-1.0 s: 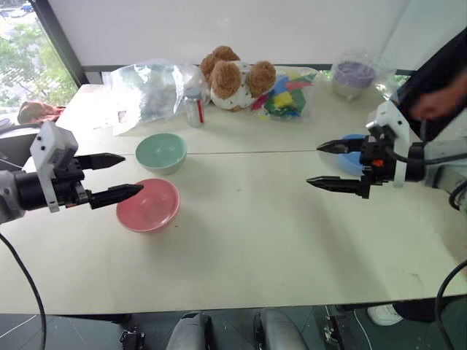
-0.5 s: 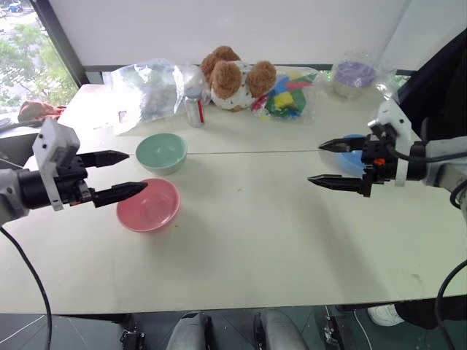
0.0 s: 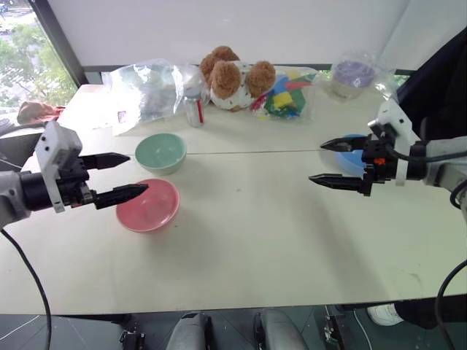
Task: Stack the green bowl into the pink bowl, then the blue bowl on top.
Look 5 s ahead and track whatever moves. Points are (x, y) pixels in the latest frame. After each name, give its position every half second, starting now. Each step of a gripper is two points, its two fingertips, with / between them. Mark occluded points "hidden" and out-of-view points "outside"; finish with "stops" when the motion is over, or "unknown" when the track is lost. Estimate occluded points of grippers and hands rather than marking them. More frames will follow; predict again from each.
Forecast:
pink bowl: (149, 206) (149, 206) (182, 204) (223, 202) (251, 203) stops
green bowl: (161, 154) (161, 154) (161, 154) (161, 154) (161, 154) (161, 154) (166, 152) (217, 154) (269, 167) (259, 193) (253, 201)
left gripper: (131, 158)/(149, 186) (142, 211)/(150, 247) (176, 216)/(180, 242) (216, 219)/(216, 234) (243, 213)/(227, 236) (181, 134)/(182, 173) (158, 156)/(166, 184) (205, 166)/(210, 184) (252, 183)/(252, 194) (240, 208)/(238, 217) (258, 173)/(236, 206)
right gripper: (320, 147)/(308, 178) (303, 158)/(295, 190) (311, 163)/(301, 195) (321, 163)/(310, 195) (327, 163)/(314, 195) (319, 158)/(307, 191) (318, 154)/(309, 190) (325, 150)/(314, 186) (333, 147)/(320, 183) (341, 152)/(325, 187) (339, 152)/(324, 187)

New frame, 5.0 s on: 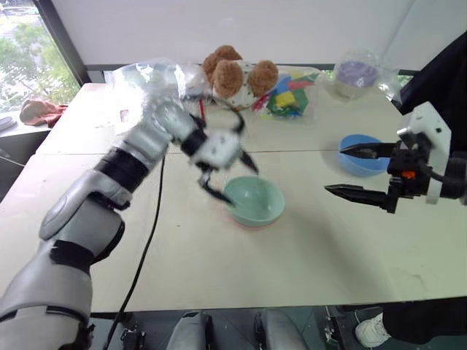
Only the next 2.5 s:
blue bowl: (360, 155) (355, 152) (354, 150) (327, 146) (268, 177) (252, 197)
left gripper: (258, 173)/(236, 206) (199, 119)/(202, 155) (174, 144)/(183, 175) (172, 143)/(182, 176) (166, 148)/(176, 180) (166, 155)/(177, 189)
right gripper: (339, 152)/(324, 187) (344, 148)/(326, 173) (337, 151)/(326, 170) (322, 156)/(315, 166) (276, 187)/(272, 205) (252, 201)/(263, 229)

